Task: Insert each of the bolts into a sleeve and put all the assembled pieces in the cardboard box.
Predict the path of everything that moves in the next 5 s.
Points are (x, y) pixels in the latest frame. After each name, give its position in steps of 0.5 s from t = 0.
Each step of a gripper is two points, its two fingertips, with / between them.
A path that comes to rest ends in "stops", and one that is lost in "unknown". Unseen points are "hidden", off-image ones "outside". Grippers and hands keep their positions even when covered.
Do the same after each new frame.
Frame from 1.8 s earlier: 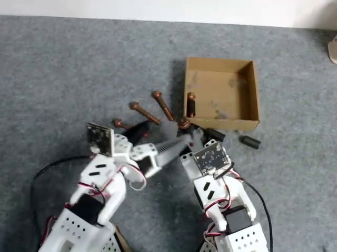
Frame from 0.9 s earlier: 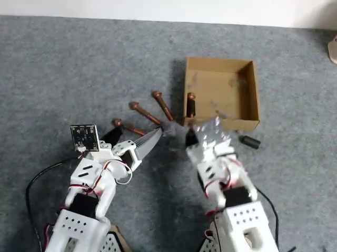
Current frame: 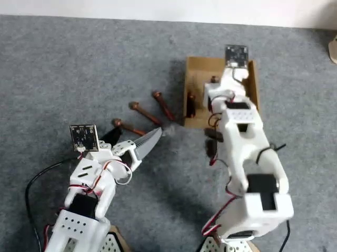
copper bolt: (216, 90) (213, 103) (204, 105) (199, 106) stops
black sleeve: (215, 88) hidden hidden (199, 107) stops
left gripper: (121, 128)/(161, 128) (121, 128)/(161, 128) (121, 128)/(161, 128) (121, 128)/(161, 128) (121, 128)/(161, 128) (121, 128)/(161, 128) (121, 129)/(161, 128) (120, 131)/(160, 129) (120, 132)/(159, 129) (117, 134)/(155, 128) (112, 134)/(139, 122)
right gripper: (210, 92)/(222, 90) (209, 103)/(223, 102) (210, 111)/(228, 108) (211, 124)/(229, 121) (210, 137)/(227, 132) (207, 141)/(223, 136) (206, 142)/(221, 138) (204, 142)/(219, 138) (203, 142)/(217, 138) (203, 144)/(216, 142) (203, 145)/(215, 143)

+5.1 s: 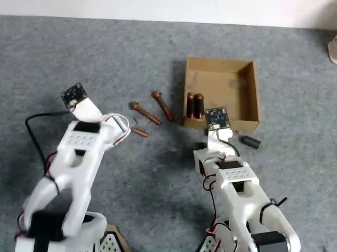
copper bolt: (130, 128) (130, 128) (125, 132) (121, 137) (129, 131) (146, 116) (164, 102) (171, 100) (175, 104) (177, 106) (177, 109)
black sleeve: hidden hidden hidden hidden hidden (208, 131) (203, 130) (195, 132) (192, 133) (190, 133) (189, 134)
left gripper: (111, 133)/(136, 121) (115, 131)/(128, 120) (114, 131)/(124, 124) (113, 132)/(121, 127) (123, 122)/(130, 120) (142, 108)/(149, 107) (160, 92)/(168, 91) (166, 88)/(174, 87) (170, 92)/(177, 90) (170, 95)/(178, 93) (170, 98)/(179, 96)
right gripper: (203, 145)/(215, 143) (203, 145)/(215, 143) (203, 145)/(215, 143) (203, 145)/(215, 143) (202, 143)/(215, 140) (200, 133)/(214, 130) (196, 131)/(209, 127) (188, 134)/(200, 129) (185, 134)/(197, 129) (183, 135)/(196, 130) (182, 136)/(195, 130)

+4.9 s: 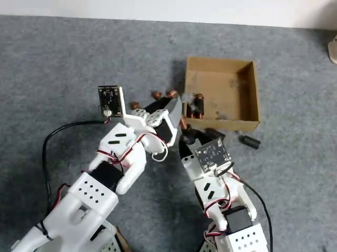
copper bolt: (177, 109) (177, 109) (182, 115) (187, 122) (198, 126) (205, 130) (208, 129) (211, 119) (217, 91) (217, 94) hidden
black sleeve: (189, 134) (190, 134) (191, 133) (192, 132) (200, 131) (205, 131) (208, 130) (211, 119) (217, 90) (217, 94) hidden
left gripper: (171, 98)/(179, 96) (170, 98)/(179, 96) (176, 106)/(184, 105) (181, 115)/(190, 113) (173, 119)/(199, 124) (146, 130)/(184, 139) (118, 146)/(157, 146) (116, 152)/(155, 153) stops
right gripper: (182, 136)/(194, 130) (183, 135)/(195, 130) (184, 135)/(197, 129) (185, 134)/(198, 128) (192, 131)/(204, 127) (198, 130)/(210, 126) (200, 129)/(213, 126) (204, 121)/(217, 118) (211, 94)/(223, 92) (212, 98)/(224, 96) (214, 104)/(226, 101)

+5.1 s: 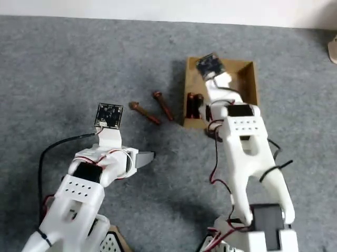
left gripper: (116, 152)/(155, 154) (116, 152)/(155, 154) (116, 152)/(155, 154) (116, 152)/(155, 154) (116, 152)/(155, 154) (112, 149)/(151, 149) (108, 139)/(147, 137) (113, 129)/(142, 122) (121, 119)/(142, 108) (130, 114)/(145, 102) (133, 113)/(142, 106)
right gripper: (214, 105)/(226, 102) (215, 113)/(228, 105) (214, 123)/(228, 113) (213, 134)/(226, 123) (212, 137)/(223, 127) (212, 139)/(220, 130) (204, 137)/(215, 130) (199, 138)/(211, 133) (197, 140)/(210, 136) stops

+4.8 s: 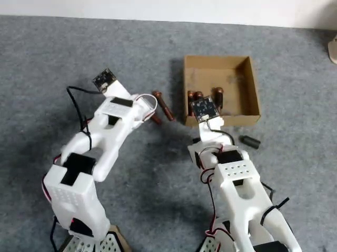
copper bolt: (146, 113) (140, 117) (139, 119) (145, 117) (156, 110) (167, 104) (172, 110) (174, 112) (177, 114) (180, 117) (183, 120)
black sleeve: hidden hidden hidden (199, 142) (192, 140) (187, 139) (187, 139) (188, 139) (188, 142) stops
left gripper: (134, 112)/(144, 103) (131, 115)/(139, 109) (132, 115)/(139, 111) (139, 111)/(147, 108) (151, 104)/(159, 102) (161, 99)/(169, 98) (165, 105)/(173, 103) (167, 107)/(175, 106) (170, 108)/(178, 106) (173, 111)/(181, 109) (176, 117)/(184, 115)
right gripper: (197, 141)/(210, 137) (197, 141)/(210, 137) (196, 142)/(209, 138) (192, 143)/(205, 140) (185, 141)/(199, 137) (180, 139)/(194, 134) (180, 138)/(194, 134) (181, 139)/(194, 134) (180, 141)/(194, 136) stops

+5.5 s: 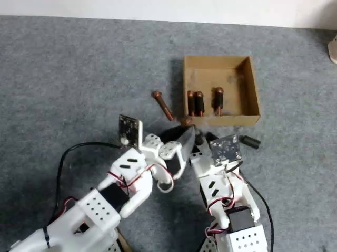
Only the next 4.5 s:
copper bolt: (194, 131) (207, 134) (207, 137) (214, 108) (214, 93) (211, 97) (207, 99) stops
black sleeve: (199, 138) (207, 137) (206, 139) (213, 109) (214, 93) hidden (207, 97) stops
left gripper: (186, 127)/(194, 126) (181, 128)/(218, 146) (139, 125)/(179, 128) (130, 127)/(170, 128) (129, 129)/(162, 129) (128, 129)/(157, 129) stops
right gripper: (193, 138)/(206, 133) (199, 131)/(212, 129) (199, 136)/(212, 133) (207, 108)/(220, 106) (208, 95)/(221, 93) (206, 98)/(221, 95) (224, 104)/(242, 101) (243, 121)/(260, 117) (245, 138)/(258, 126) (247, 146)/(258, 132)

